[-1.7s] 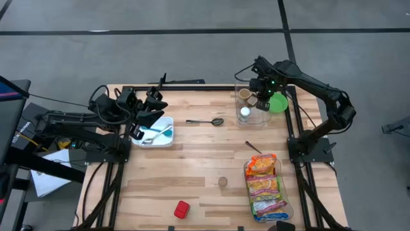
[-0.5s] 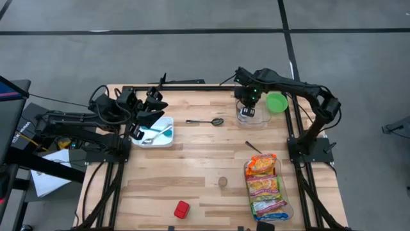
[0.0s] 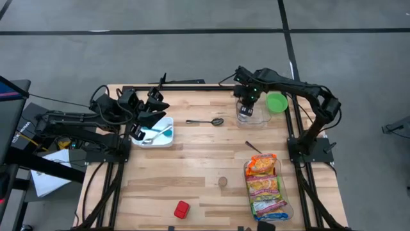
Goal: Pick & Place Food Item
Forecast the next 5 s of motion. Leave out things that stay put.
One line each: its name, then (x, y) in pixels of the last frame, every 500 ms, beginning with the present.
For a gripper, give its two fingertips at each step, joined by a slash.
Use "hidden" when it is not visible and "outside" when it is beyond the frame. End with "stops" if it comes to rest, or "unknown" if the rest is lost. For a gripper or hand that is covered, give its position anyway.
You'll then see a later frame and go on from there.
red-lidded spice container: (182, 209) (182, 209) (182, 209) (182, 209) (182, 209) (182, 209) (182, 209) (182, 209) (184, 201) (187, 192) (188, 186)
robot's left gripper: (169, 105)/(166, 112) (169, 105)/(166, 112) (172, 104)/(169, 111) (194, 106)/(192, 113) (195, 113)/(194, 124) (158, 199)/(156, 207) outside (177, 230)/outside (180, 202)/(184, 203) (176, 188)/(181, 197) (178, 188)/(185, 200)
robot's right gripper: (244, 106)/(244, 105) (243, 97)/(246, 93) (254, 87)/(257, 82) (269, 88)/(271, 84) (269, 87)/(272, 83) (269, 88)/(272, 84) (269, 88)/(271, 84) (269, 88)/(271, 84) (269, 88)/(271, 84) (269, 88)/(271, 84) (269, 91)/(272, 87)

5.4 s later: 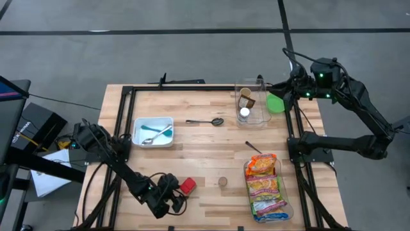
red-lidded spice container: (188, 186) (189, 184) (192, 177) (199, 155) (196, 132) (196, 135) (197, 136) (198, 137) (198, 138) (198, 136) (205, 125)
robot's left gripper: (181, 187)/(188, 197) (184, 184)/(190, 192) (190, 182)/(193, 187) (197, 157)/(198, 163) (193, 135)/(195, 140) (194, 138)/(195, 143) (195, 138)/(196, 144) (197, 138)/(197, 144) (196, 140)/(197, 146) (196, 139)/(197, 145) (188, 136)/(192, 149)
robot's right gripper: (269, 91)/(271, 87) (269, 91)/(271, 87) (267, 94)/(268, 89) (243, 106)/(241, 100) (213, 111)/(210, 101) (202, 128)/(198, 118) (199, 132)/(196, 122) (197, 137)/(193, 127) (198, 139)/(195, 129) (198, 139)/(196, 132) (201, 132)/(199, 124)

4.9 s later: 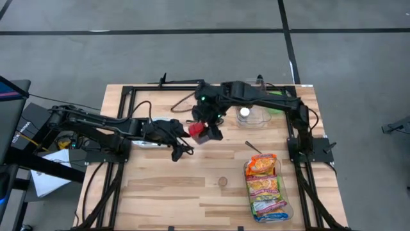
red-lidded spice container: (199, 132) (228, 98) (254, 95) (262, 96) (259, 96) (256, 96) stops
robot's left gripper: (191, 136)/(194, 147) (184, 136)/(189, 149) (184, 133)/(189, 144) (187, 130)/(191, 140) (188, 130)/(192, 138) (188, 131)/(192, 138) (189, 132)/(193, 138) (190, 132)/(194, 138) (192, 131)/(195, 137) (198, 116)/(201, 122) (208, 102)/(212, 110)
robot's right gripper: (199, 137)/(197, 129) (222, 103)/(222, 95) (253, 92)/(259, 88) (262, 96)/(269, 94) (257, 93)/(264, 92) (252, 95)/(259, 93) (252, 97)/(260, 95) (254, 93)/(262, 90) (257, 89)/(264, 86) (260, 93)/(266, 90) (258, 96)/(262, 92)

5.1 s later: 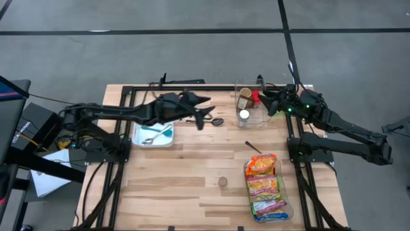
dark metal spoon: (206, 121) (206, 121) (206, 121) hidden hidden (205, 121) (193, 118) (169, 124) (155, 133) (155, 135) (161, 136)
robot's left gripper: (211, 99)/(215, 106) (217, 119)/(220, 126) (221, 120)/(224, 126) (220, 119)/(224, 125) (217, 118)/(220, 120) (223, 122)/(223, 122) (222, 111)/(222, 111) (188, 112)/(188, 112) (168, 121)/(168, 121) (167, 123)/(167, 123) (179, 124)/(180, 124)

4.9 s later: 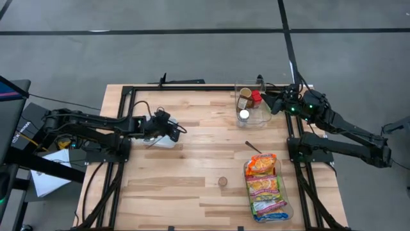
dark metal spoon: (161, 137) (160, 124) (157, 131) (157, 133) stops
robot's left gripper: (177, 126)/(177, 126) (176, 112)/(176, 112) (172, 124)/(172, 124) (170, 125)/(170, 125) (171, 123)/(171, 123) (171, 123)/(171, 123) (172, 123)/(173, 124) (172, 123)/(175, 125) (177, 125)/(177, 125) (174, 123)/(174, 123) (174, 126)/(174, 126)

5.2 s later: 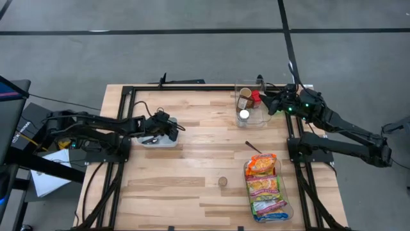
robot's left gripper: (177, 126)/(177, 126) (175, 125)/(175, 125) (176, 117)/(176, 117) (180, 108)/(180, 111) (188, 111)/(188, 116) (187, 108)/(188, 111) (182, 98)/(182, 100) (180, 94)/(180, 97) stops
robot's right gripper: (259, 95)/(264, 92) (259, 95)/(264, 92) (259, 95)/(264, 92) (255, 103)/(258, 99) (261, 120)/(265, 118) (285, 134)/(290, 134) (279, 135)/(284, 134) (276, 144)/(281, 142) (273, 147)/(279, 147) (274, 148)/(280, 148) (271, 152)/(277, 151)

